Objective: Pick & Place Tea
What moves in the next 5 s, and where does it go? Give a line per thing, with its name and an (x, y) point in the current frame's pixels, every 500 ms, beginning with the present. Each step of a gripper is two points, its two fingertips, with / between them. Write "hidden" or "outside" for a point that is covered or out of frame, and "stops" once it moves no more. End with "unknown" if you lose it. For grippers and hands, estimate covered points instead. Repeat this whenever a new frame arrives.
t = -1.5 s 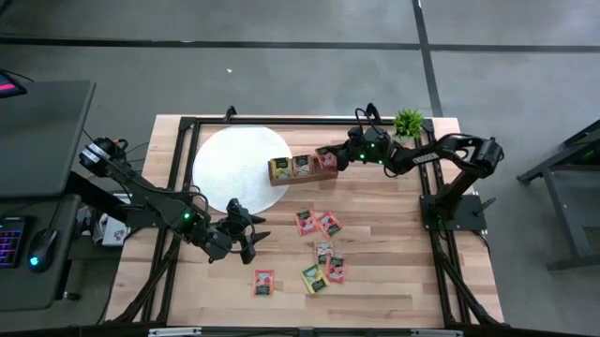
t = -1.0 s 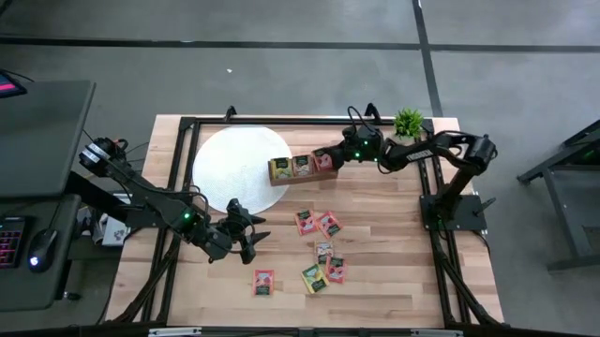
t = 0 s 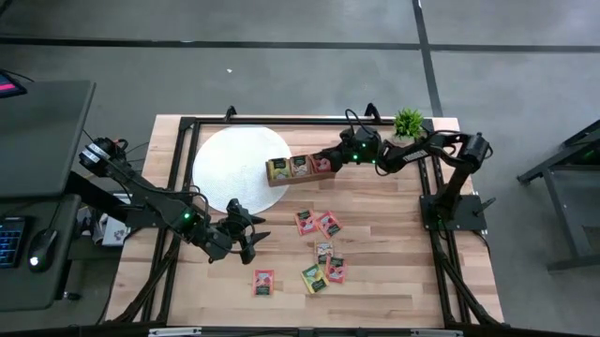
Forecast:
pink tea bag: (263, 283) (263, 283) (263, 283) (263, 283) (263, 283) (263, 283) (263, 283) (263, 282) (261, 280) (258, 266) (259, 246)
robot's left gripper: (266, 221)/(270, 233) (266, 222)/(270, 234) (266, 226)/(269, 238) (254, 252)/(256, 265) (245, 280)/(249, 290) (237, 288)/(240, 299) (236, 286)/(240, 297) (236, 286)/(240, 296) (236, 286)/(240, 296) (239, 282)/(243, 292) (245, 273)/(250, 282)
robot's right gripper: (319, 153)/(321, 151) (320, 144)/(323, 141) (321, 160)/(322, 158) (315, 209)/(315, 208) (292, 254)/(292, 254) (270, 278)/(270, 278) (268, 279)/(268, 279) (263, 281)/(263, 281) (264, 280)/(264, 280) (262, 255)/(262, 255) (271, 239)/(271, 239)

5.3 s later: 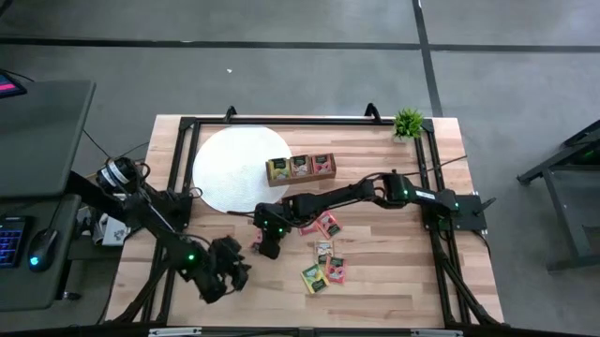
pink tea bag: (260, 241) (261, 241) (261, 241) (261, 241) (262, 242) (262, 242) (265, 247) (270, 251) (271, 250) (271, 247) (271, 244)
robot's left gripper: (245, 259)/(252, 267) (242, 240)/(250, 247) (241, 241)/(250, 248) (251, 249)/(259, 256) (252, 251)/(258, 256) (254, 253)/(254, 253) (255, 250)/(255, 250) (262, 249)/(262, 249) (261, 245)/(261, 245) (264, 246)/(264, 246) (267, 244)/(267, 244)
robot's right gripper: (272, 235)/(272, 235) (272, 239)/(272, 239) (274, 246)/(274, 246) (274, 247)/(274, 247) (274, 247)/(274, 247) (274, 247)/(274, 247) (277, 239)/(277, 239) (283, 247)/(283, 246) (284, 253)/(282, 246) (277, 250)/(274, 240) (277, 249)/(275, 243)

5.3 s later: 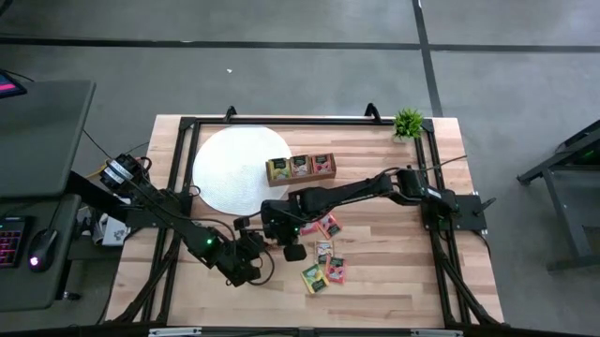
pink tea bag: (271, 242) (271, 242) (272, 241) (282, 233) (305, 208) (309, 198) (314, 187) (314, 185) (314, 186) (316, 190) (317, 191)
robot's left gripper: (267, 244)/(267, 244) (268, 244)/(268, 244) (266, 240)/(267, 242) (261, 228)/(264, 240) (263, 222)/(268, 234) (286, 203)/(292, 215) (305, 184)/(310, 197) (309, 180)/(312, 189) (311, 187)/(311, 187) (312, 192)/(312, 192) (313, 196)/(313, 196)
robot's right gripper: (279, 245)/(279, 244) (281, 243)/(281, 243) (282, 242)/(282, 242) (289, 232)/(289, 232) (298, 218)/(298, 218) (312, 188)/(312, 188) (318, 184)/(318, 184) (318, 184)/(318, 184) (318, 184)/(318, 184) (328, 185)/(328, 177) (336, 182)/(334, 170)

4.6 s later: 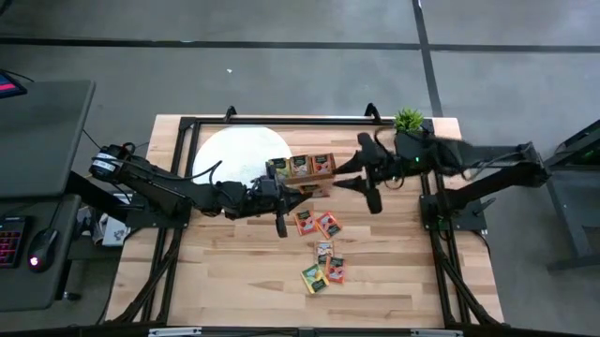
pink tea bag: (316, 191) (318, 190) (319, 189) (319, 187) (319, 187) (320, 179) (322, 163) stops
robot's left gripper: (312, 194)/(312, 194) (313, 194)/(313, 194) (317, 190)/(317, 190) (316, 189)/(316, 189) (314, 183)/(315, 194) (289, 181)/(292, 197) (272, 197)/(277, 211) (273, 199)/(277, 214) stops
robot's right gripper: (332, 184)/(331, 174) (333, 184)/(331, 173) (325, 190)/(324, 180) (325, 184)/(325, 183) (325, 185)/(325, 185) (323, 181)/(323, 181) (323, 158)/(323, 158) (324, 155)/(324, 155) (324, 159)/(324, 159) (326, 161)/(326, 158) (325, 157)/(326, 148)

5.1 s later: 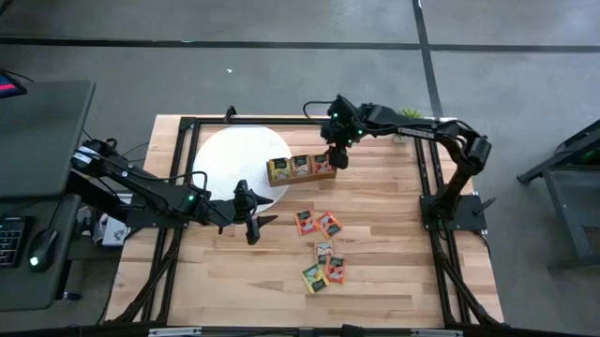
robot's left gripper: (274, 202)/(278, 216) (276, 205)/(280, 219) (289, 209)/(289, 222) (293, 212)/(292, 225) (292, 208)/(295, 219) (291, 205)/(295, 215) (291, 206)/(295, 216) (292, 210)/(294, 221) (293, 213)/(295, 224) stops
robot's right gripper: (325, 153)/(326, 145) (316, 176)/(316, 176) (311, 209)/(311, 209) (316, 222)/(316, 222) (314, 229)/(314, 229) stops

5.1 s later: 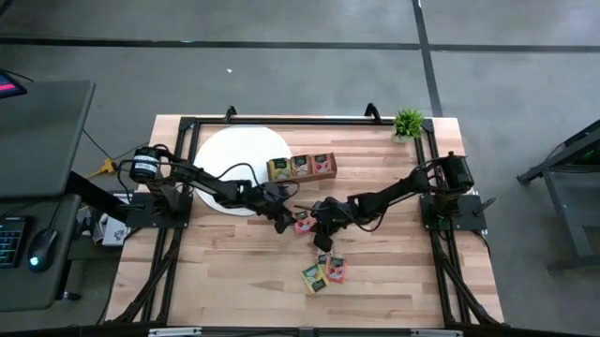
pink tea bag: (304, 223) (305, 223) (305, 222) (306, 218) (308, 209) (313, 194) (317, 178) (319, 173) (319, 173) (323, 172) (330, 171)
robot's left gripper: (294, 216)/(297, 222) (301, 218)/(302, 220) (300, 219)/(300, 219) (301, 218)/(301, 218) (305, 212)/(305, 212) (313, 202)/(313, 202) (317, 188)/(317, 188) (316, 187)/(316, 187) (315, 187)/(315, 187) (309, 178)/(309, 188) (286, 176)/(286, 189)
robot's right gripper: (312, 230)/(312, 230) (312, 229)/(312, 229) (312, 230)/(312, 230) (312, 223)/(312, 223) (315, 204)/(316, 198) (321, 191)/(322, 179) (324, 192)/(325, 181) (322, 193)/(323, 183) (323, 188)/(323, 188) (331, 185)/(331, 185) (335, 168)/(335, 168)

